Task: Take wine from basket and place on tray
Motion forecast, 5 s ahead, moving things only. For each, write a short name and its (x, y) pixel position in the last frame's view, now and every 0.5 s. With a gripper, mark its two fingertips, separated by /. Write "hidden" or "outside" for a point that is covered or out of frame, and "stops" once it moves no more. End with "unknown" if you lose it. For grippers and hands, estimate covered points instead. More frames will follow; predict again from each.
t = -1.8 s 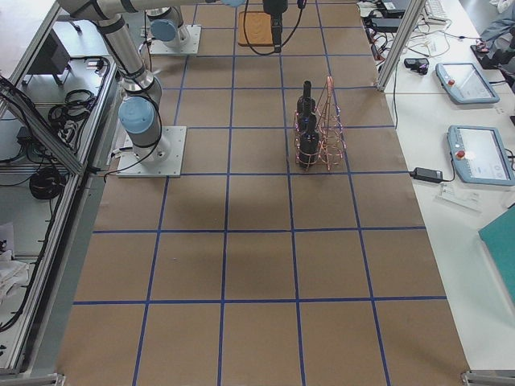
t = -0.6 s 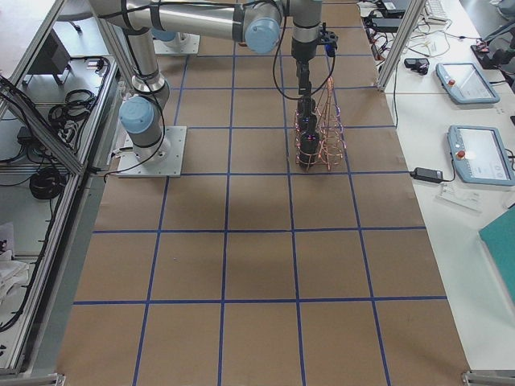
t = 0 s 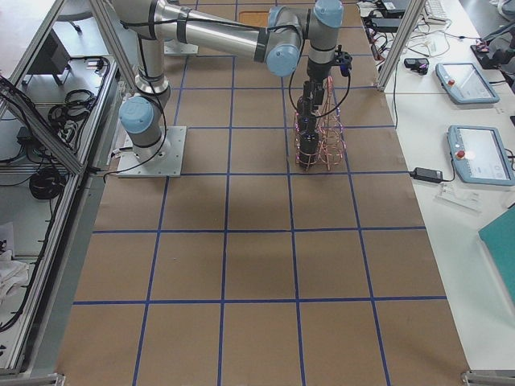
dark wine bottle: (307, 125) (307, 125) (308, 122) (306, 112) (292, 99) (278, 87) (259, 68) (244, 60) (241, 61) stops
right gripper: (313, 98)/(312, 91) (311, 102)/(311, 97) (310, 102)/(310, 98) (308, 91)/(308, 87) (292, 78)/(292, 74) (277, 64)/(277, 61) (256, 46)/(256, 43) (241, 38)/(241, 35) (240, 37)/(240, 34) (244, 38)/(244, 33) (252, 40)/(252, 35)

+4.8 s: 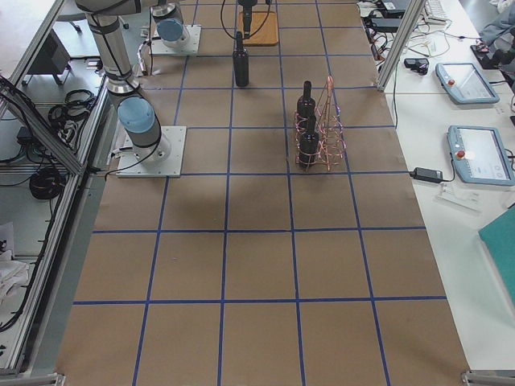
dark wine bottle: (241, 64) (241, 64) (241, 64) (241, 64) (241, 64) (241, 64) (241, 64) (241, 64) (246, 51) (253, 32) (260, 13)
right gripper: (246, 38)/(246, 33) (258, 43)/(258, 38) (270, 48)/(269, 42) (271, 50)/(270, 45) stops

